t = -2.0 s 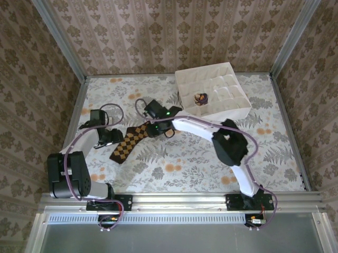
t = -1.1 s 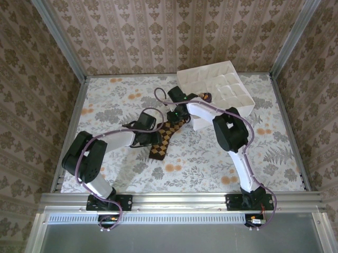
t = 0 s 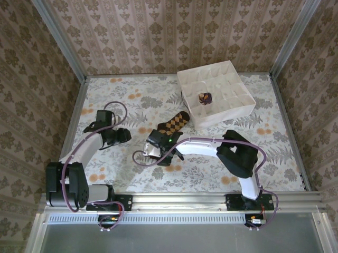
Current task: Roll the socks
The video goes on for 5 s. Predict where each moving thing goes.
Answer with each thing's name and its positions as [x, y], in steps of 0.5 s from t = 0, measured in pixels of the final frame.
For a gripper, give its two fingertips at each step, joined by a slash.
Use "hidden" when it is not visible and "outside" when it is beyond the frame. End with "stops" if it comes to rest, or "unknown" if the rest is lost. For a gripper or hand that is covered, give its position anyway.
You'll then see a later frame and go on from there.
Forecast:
brown argyle sock: [169, 132] [169, 132] [171, 131] [173, 132] [175, 132] [176, 133] [177, 133] [177, 135] stops
robot's left gripper: [122, 139]/[129, 137] [123, 139]/[129, 138] [137, 134]/[143, 137] [155, 139]/[160, 150] [164, 141]/[167, 154] [165, 145]/[169, 155] [167, 153]/[167, 154] [169, 155]/[169, 155] [171, 153]/[171, 153] [171, 152]/[172, 153] [168, 152]/[170, 159]
robot's right gripper: [162, 161]/[163, 151] [162, 161]/[162, 154] [164, 153]/[164, 153] [171, 153]/[171, 152] [175, 153]/[175, 153] [175, 152]/[175, 152] [176, 154]/[176, 154] [177, 155]/[180, 152] [174, 156]/[178, 153] [181, 153]/[183, 152] [180, 153]/[183, 152]

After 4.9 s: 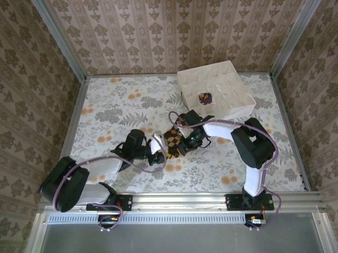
brown argyle sock: [178, 135] [178, 135] [179, 135] [178, 139] [178, 142] [178, 142] [178, 142] [178, 142] [178, 142] stops
robot's left gripper: [168, 149]/[170, 156] [170, 155]/[171, 163] [175, 155]/[175, 155] [175, 161]/[175, 161] [173, 161]/[173, 161] [172, 160]/[172, 160] [172, 161]/[172, 161] [168, 158]/[170, 163] [167, 148]/[170, 156] [166, 150]/[170, 158] [172, 154]/[172, 154]
robot's right gripper: [180, 153]/[183, 152] [180, 153]/[184, 152] [181, 153]/[184, 152] [187, 159]/[192, 156] [177, 162]/[181, 155] [175, 165]/[178, 157] [177, 163]/[178, 160] [179, 160]/[179, 159] [177, 159]/[177, 158] [177, 159]/[177, 158] [177, 158]/[180, 157]

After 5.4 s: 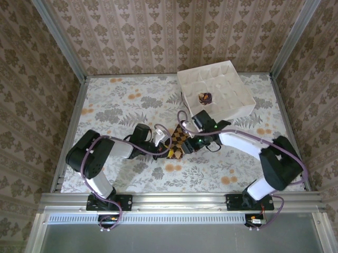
brown argyle sock: [178, 140] [178, 139] [178, 139] [178, 139] [178, 140] [179, 143] [180, 144] [181, 144] [183, 144] [185, 144] [186, 144]
robot's left gripper: [171, 152]/[171, 152] [171, 152]/[171, 152] [171, 152]/[171, 152] [171, 151]/[171, 151] [170, 151]/[171, 151] [160, 148]/[162, 151] [164, 151]/[166, 157] [170, 148]/[173, 158] [171, 154]/[172, 160] [172, 159]/[172, 159] [176, 157]/[176, 157]
robot's right gripper: [183, 150]/[186, 148] [181, 159]/[183, 151] [179, 160]/[180, 150] [179, 158]/[180, 149] [179, 154]/[179, 154] [179, 159]/[179, 158] [180, 159]/[180, 159] [180, 159]/[180, 158] [181, 159]/[181, 159] [182, 156]/[186, 154] [187, 153]/[191, 148]

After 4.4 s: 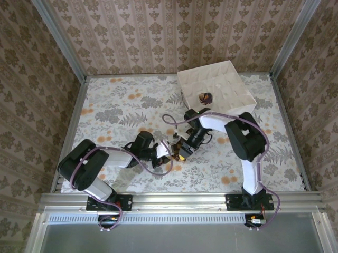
brown argyle sock: [184, 144] [186, 144] [187, 144] [186, 144] [185, 145] [185, 147] [188, 150] [192, 153] [193, 153] stops
robot's left gripper: [172, 158]/[172, 158] [176, 157]/[176, 157] [176, 157]/[176, 157] [174, 158]/[174, 158] [174, 158]/[174, 158] [169, 158]/[171, 159] [165, 146]/[168, 155] [171, 150]/[174, 162] [179, 150]/[181, 161] [181, 157]/[181, 162] [176, 161]/[176, 161]
robot's right gripper: [182, 159]/[184, 157] [187, 151]/[191, 146] [187, 157]/[190, 147] [183, 159]/[184, 148] [182, 163]/[181, 152] [180, 157]/[180, 156] [184, 159]/[184, 157] [186, 160]/[187, 159] [187, 161]/[187, 159] [187, 160]/[187, 159] [187, 147]/[193, 142]

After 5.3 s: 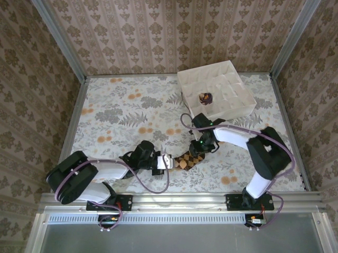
robot's left gripper: [173, 165]/[173, 165] [173, 172]/[173, 172] [176, 172]/[176, 172] [178, 168]/[178, 168] [180, 166]/[180, 166] [180, 164]/[180, 164] [180, 163]/[180, 163] [180, 163]/[180, 163] [176, 160]/[177, 161] [164, 152]/[167, 157] [168, 153]/[170, 164]
robot's right gripper: [193, 154]/[198, 153] [185, 150]/[189, 149] [180, 150]/[183, 149] [180, 146]/[185, 143] [188, 140]/[194, 138] [199, 144]/[204, 139] [191, 167]/[193, 157] [188, 168]/[188, 157] [185, 160]/[185, 158] stops

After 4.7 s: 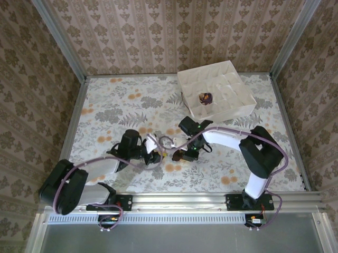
robot's left gripper: [163, 148]/[166, 155] [170, 152]/[172, 164] [178, 152]/[178, 164] [185, 155]/[184, 167] [185, 160]/[185, 161] [182, 162]/[182, 163] [178, 167]/[178, 168] [180, 168]/[180, 169] [180, 165]/[180, 165] [182, 161]/[182, 162] [183, 161]/[183, 162]
robot's right gripper: [185, 159]/[186, 158] [186, 161]/[187, 160] [188, 163]/[189, 162] [188, 163]/[189, 162] [187, 160]/[190, 154] [196, 155]/[201, 153] [190, 158]/[192, 157] [187, 159]/[189, 157] [183, 156]/[188, 153] [192, 140]/[199, 136] [205, 146]/[212, 142]

